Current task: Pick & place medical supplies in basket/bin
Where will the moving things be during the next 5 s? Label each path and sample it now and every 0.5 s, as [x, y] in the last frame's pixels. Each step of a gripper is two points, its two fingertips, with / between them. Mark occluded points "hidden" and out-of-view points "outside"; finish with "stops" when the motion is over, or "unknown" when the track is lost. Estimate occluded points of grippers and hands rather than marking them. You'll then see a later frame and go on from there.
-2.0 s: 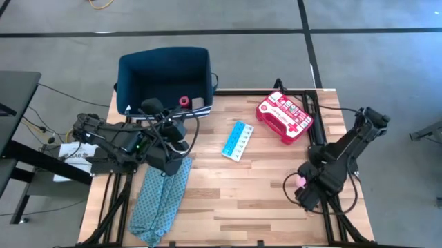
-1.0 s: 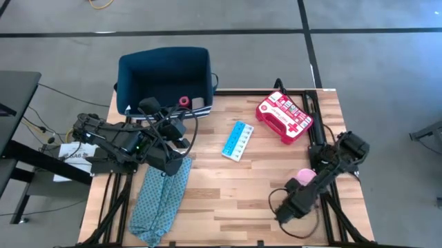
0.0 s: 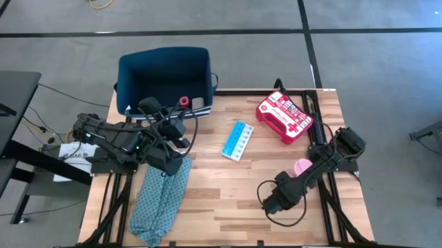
clear specimen cup with pink lid: [301, 170] [302, 170] [302, 170] [302, 170] [300, 167] [298, 164] [254, 155] [257, 96] [220, 70] [192, 88] hidden
robot's right gripper: [296, 194]/[298, 193] [299, 205]/[305, 203] [296, 199]/[303, 198] [295, 186]/[302, 185] [296, 181]/[300, 180] [281, 176]/[281, 176] [256, 156]/[256, 156] [262, 86]/[262, 86] [231, 63]/[231, 63] [190, 68]/[190, 68] [183, 82]/[184, 80]

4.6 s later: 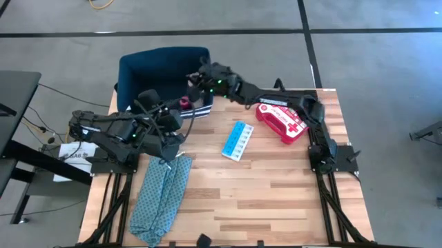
red first aid kit: [284, 117] [284, 117] [284, 117] [284, 117] [284, 117] [284, 117] [284, 117] [281, 116] [275, 114] [258, 95] [206, 50]
robot's left gripper: [177, 100]/[181, 107] [174, 99]/[178, 106] [174, 100]/[178, 106] [175, 102]/[179, 108] [175, 104]/[179, 112] [176, 106]/[180, 113] stops
robot's right gripper: [188, 75]/[188, 75] [183, 82]/[185, 80] [184, 92]/[186, 87] [224, 103]/[226, 97] [253, 117]/[255, 111] [273, 133]/[276, 129] [272, 128]/[275, 124] [270, 127]/[273, 123] [269, 125]/[270, 124] [253, 115]/[253, 113] [209, 79]/[210, 76]

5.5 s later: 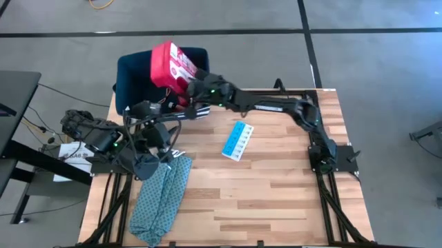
red first aid kit: [176, 71] [164, 92] [162, 96] stops
blue and white pill organizer: [238, 141] [238, 141] [238, 141] [238, 141] [238, 141] [238, 141] [238, 141] [238, 141] [238, 141] [233, 138] [228, 137]
robot's left gripper: [174, 116]/[178, 124] [175, 119]/[178, 127] [175, 122]/[179, 129] [175, 122]/[179, 129] [168, 128]/[171, 136] [170, 133]/[174, 139] [207, 148]/[210, 153] [218, 142]/[221, 146] [215, 134]/[219, 137] [217, 134]/[221, 137] [216, 138]/[220, 141]
robot's right gripper: [177, 91]/[177, 89] [176, 89]/[179, 83] [182, 93]/[184, 84] [230, 118]/[233, 110] [256, 123]/[260, 116] [260, 141]/[263, 135] [256, 131]/[260, 128] [248, 129]/[253, 126] [247, 133]/[252, 131] [242, 133]/[247, 132] [233, 134]/[238, 132]

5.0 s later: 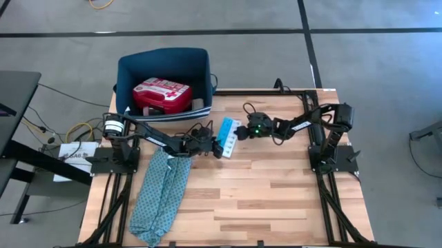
blue and white pill organizer: [228, 137] [232, 147] [231, 152] [231, 154] [232, 156] [229, 161] [209, 124] [188, 83] [176, 73] [171, 82] [177, 87]
robot's left gripper: [216, 138]/[220, 141] [224, 151]/[227, 154] [220, 150]/[224, 154] [218, 154]/[222, 157] [219, 155]/[222, 159] [202, 144]/[205, 149] [171, 121]/[172, 127] [160, 110]/[162, 116] [164, 112]/[167, 119] stops
robot's right gripper: [233, 134]/[238, 132] [230, 136]/[235, 135] [229, 148]/[234, 145] [224, 151]/[227, 148] [226, 159]/[229, 154] [226, 164]/[228, 160] [206, 152]/[206, 146] [187, 77]/[191, 70] [170, 81]/[174, 76] [172, 88]/[177, 80] [168, 88]/[173, 77]

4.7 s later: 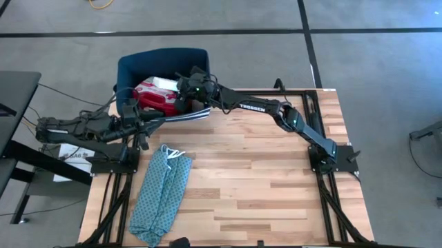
blue and white pill organizer: [171, 86] [181, 87] [185, 87] stops
robot's left gripper: [165, 113]/[167, 119] [165, 114]/[167, 119] [153, 108]/[155, 114] [154, 116]/[156, 123] [164, 126]/[165, 132] [167, 131]/[168, 138] [163, 138]/[162, 145] [170, 142]/[170, 148] [173, 142]/[173, 149] [175, 145]/[175, 151] [175, 146]/[175, 152]
robot's right gripper: [172, 89]/[177, 80] [170, 89]/[174, 78] [216, 103]/[220, 89] [274, 112]/[281, 100] [275, 142]/[278, 130] [280, 142]/[281, 131] [281, 144]/[283, 133] [280, 144]/[282, 133] [278, 141]/[281, 131] [278, 152]/[278, 141] [278, 156]/[277, 146]

